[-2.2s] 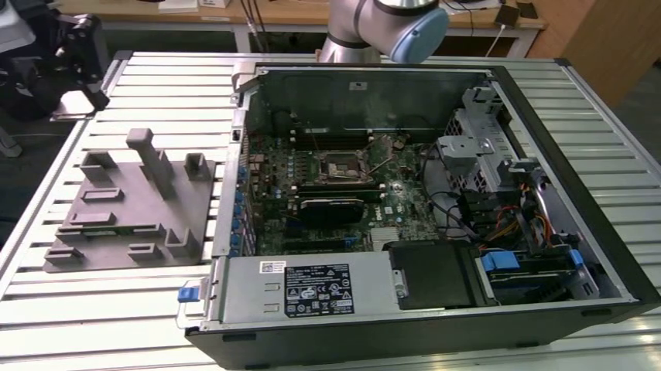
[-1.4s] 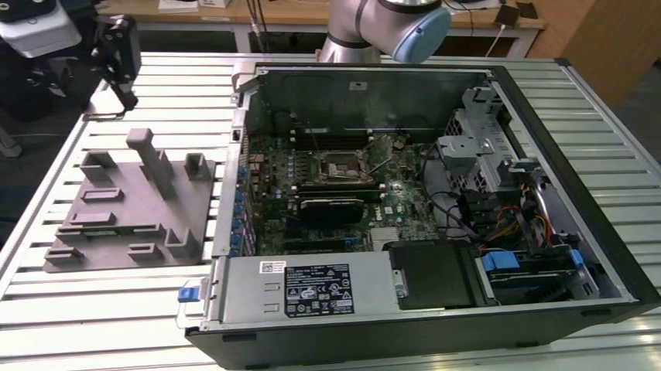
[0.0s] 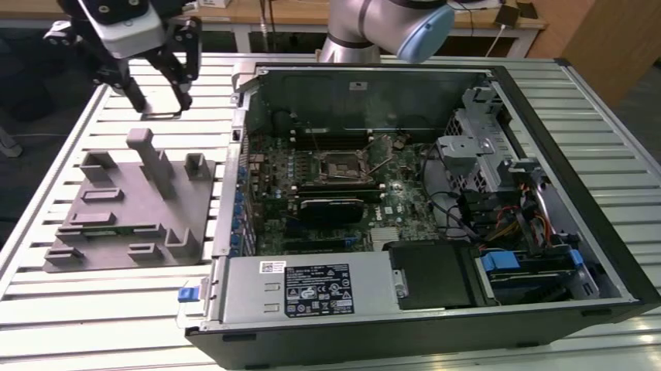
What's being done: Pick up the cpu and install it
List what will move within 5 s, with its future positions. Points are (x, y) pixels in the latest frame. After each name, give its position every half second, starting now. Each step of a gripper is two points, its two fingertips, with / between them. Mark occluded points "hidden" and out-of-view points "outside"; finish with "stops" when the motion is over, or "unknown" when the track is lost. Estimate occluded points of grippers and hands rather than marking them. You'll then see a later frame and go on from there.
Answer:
silver square CPU: (161, 103) (181, 103) (201, 103) (218, 103) (232, 103) (241, 104) (250, 105) (263, 107) (275, 111) (285, 114) (293, 118)
gripper: (190, 115)/(153, 117) (209, 115)/(173, 117) (228, 114)/(192, 116) (245, 114)/(209, 116) (256, 114)/(220, 116) (263, 115)/(227, 117) (272, 117)/(237, 119) (285, 118)/(250, 120) (297, 121)/(262, 123) (305, 124)/(271, 126) (311, 128)/(277, 130)

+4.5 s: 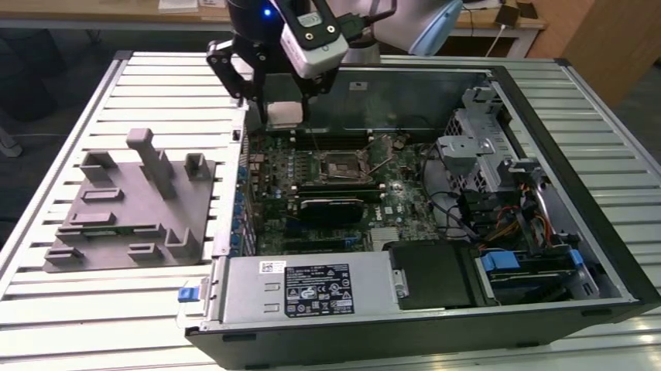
silver square CPU: (285, 114) (293, 118) (301, 122) (308, 126) (316, 130) (325, 134) (329, 137) (333, 140) (336, 143) (340, 145) (344, 146)
gripper: (305, 124)/(271, 126) (311, 128)/(277, 130) (318, 132)/(285, 135) (326, 136)/(293, 138) (334, 139)/(302, 142) (342, 143)/(310, 145) (345, 146)/(314, 148) (348, 149)/(317, 151) (352, 152)/(321, 153) (354, 154)/(324, 155) (359, 154)/(329, 156)

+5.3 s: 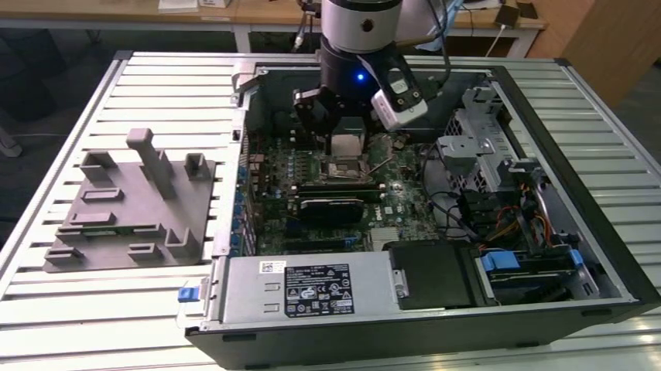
silver square CPU: (346, 146) (347, 145) (348, 143) (349, 142) (350, 140) (350, 138) (349, 134) stops
gripper: (360, 154)/(331, 156) (363, 155)/(334, 156) (364, 154)/(336, 155) (364, 151)/(336, 152) (363, 148)/(335, 149) (363, 144)/(335, 146) (362, 141)/(334, 142) stops

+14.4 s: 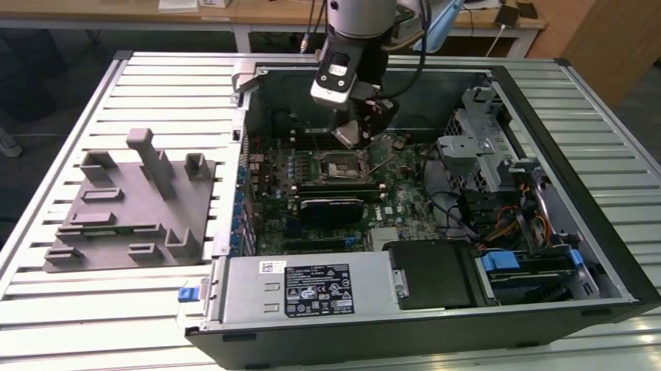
gripper: (362, 149)/(344, 133) (361, 150)/(345, 133) (360, 150)/(346, 133) (359, 151)/(347, 133) (358, 152)/(349, 133) (357, 153)/(350, 133) (356, 153)/(350, 134) (355, 155)/(350, 136) (355, 158)/(349, 138) stops

